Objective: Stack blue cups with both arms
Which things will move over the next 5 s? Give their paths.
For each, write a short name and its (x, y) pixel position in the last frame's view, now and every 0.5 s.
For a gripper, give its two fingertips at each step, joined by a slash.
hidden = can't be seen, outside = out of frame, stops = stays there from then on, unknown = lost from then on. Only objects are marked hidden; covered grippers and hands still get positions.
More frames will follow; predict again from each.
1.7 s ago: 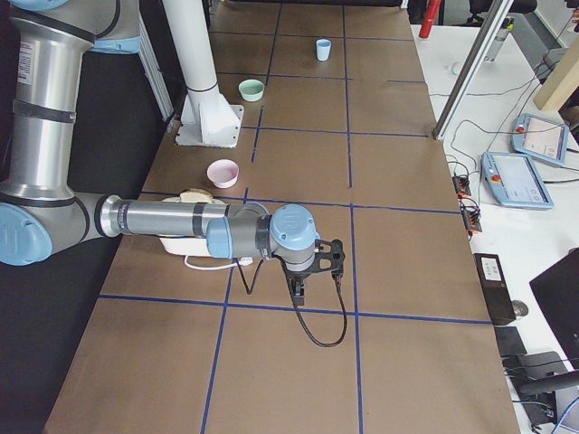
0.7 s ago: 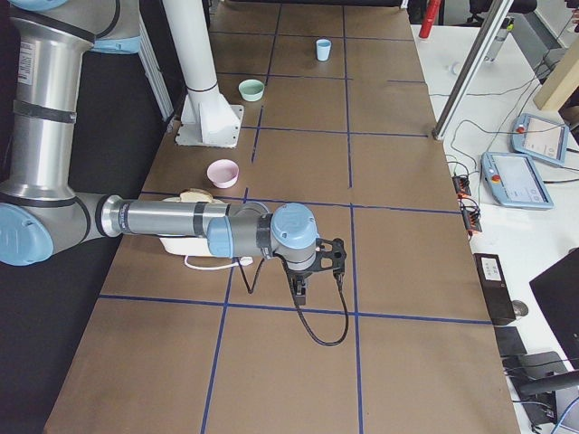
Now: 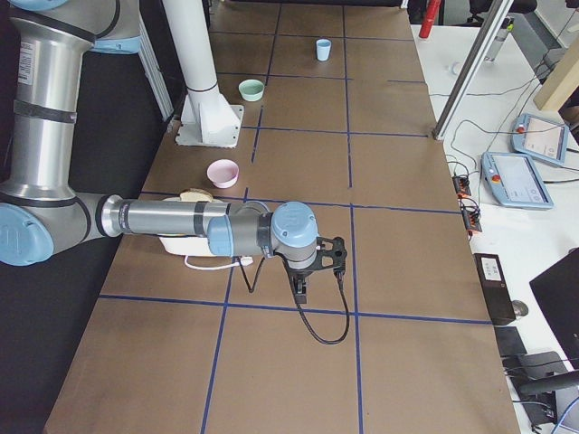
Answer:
light blue cup: (323, 50) (323, 50) (323, 50) (323, 50) (323, 50) (323, 50) (324, 49) (325, 48) (324, 55) (314, 91) (311, 103)
robot's left gripper: outside outside (323, 10)/(324, 15) (320, 21)/(321, 27) (319, 33)/(320, 40) (316, 43)/(317, 50) (316, 49)/(317, 53) (317, 50)/(317, 50) (323, 54)/(323, 54) (307, 91)/(307, 91) (301, 117)/(302, 117)
robot's right gripper: (302, 263)/(302, 295) (303, 262)/(303, 294) (303, 262)/(303, 294) (304, 262)/(304, 294) (304, 261)/(304, 293) (304, 262)/(304, 294) (304, 262)/(304, 294) (304, 262)/(304, 294) (310, 257)/(311, 289) (315, 252)/(315, 284) (322, 246)/(322, 278)

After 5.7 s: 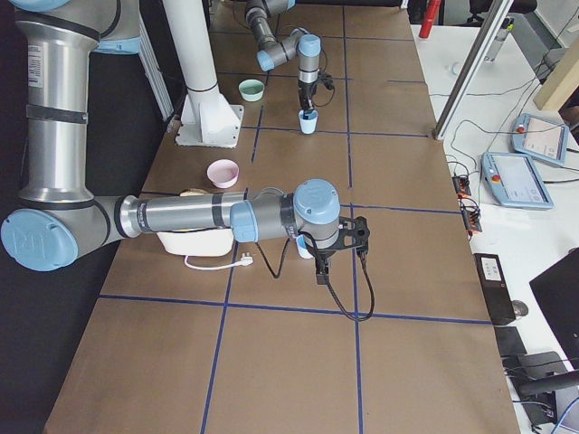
light blue cup: (308, 244) (308, 244) (308, 244) (308, 244) (308, 244) (308, 244) (308, 243) (308, 242) (310, 233) (320, 192) (330, 152)
robot's left gripper: (302, 121)/(302, 121) (303, 120)/(303, 121) (303, 107)/(309, 117) (307, 81)/(315, 90) (313, 51)/(320, 60) (317, 31)/(323, 40) (318, 24)/(323, 34) (315, 24)/(319, 34) (316, 19)/(317, 30) (318, 11)/(318, 22) (326, 8)/(324, 19)
robot's right gripper: (324, 245)/(324, 277) (324, 244)/(325, 276) (324, 244)/(325, 276) (323, 238)/(324, 269) (318, 229)/(317, 257) (310, 237)/(309, 262) (305, 242)/(304, 267) (303, 245)/(303, 263) (310, 245)/(310, 246) (320, 211)/(320, 212) (332, 161)/(331, 162)

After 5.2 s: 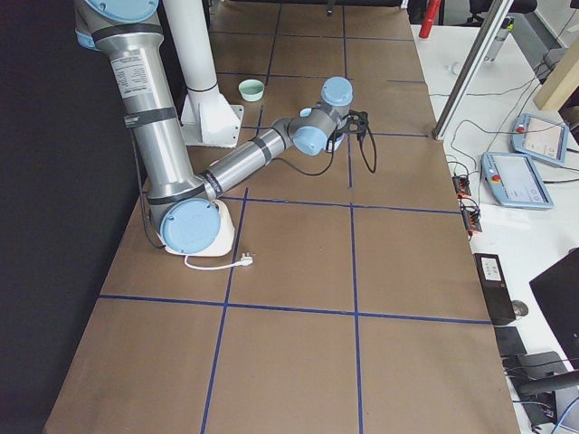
light blue cup: (333, 139) (319, 114) (310, 98) (311, 98) (311, 99) (312, 100) (311, 108) (309, 118) stops
robot's left gripper: (329, 7)/(327, 18) (334, 5)/(331, 16) (332, 7)/(329, 17) (332, 8)/(329, 18) (331, 8)/(328, 18) (331, 8)/(328, 18) (332, 8)/(328, 18) (332, 7)/(328, 17) (330, 3)/(327, 11) outside/(326, 6) outside/(325, 5)
robot's right gripper: (330, 146)/(330, 147) (319, 112)/(318, 112) (307, 102)/(307, 102) (307, 103)/(307, 104) (310, 104)/(310, 104) (310, 105)/(310, 105) (310, 106)/(310, 111) (311, 100)/(309, 115) (317, 112)/(316, 130) (325, 143)/(328, 162) (327, 192)/(333, 214)

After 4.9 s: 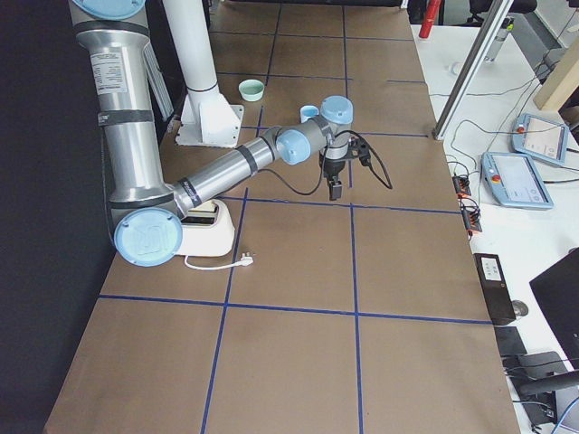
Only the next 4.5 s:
robot's right gripper: (326, 178)/(332, 200) (325, 236)/(333, 264) (320, 272)/(323, 304) (315, 286)/(317, 319) stops

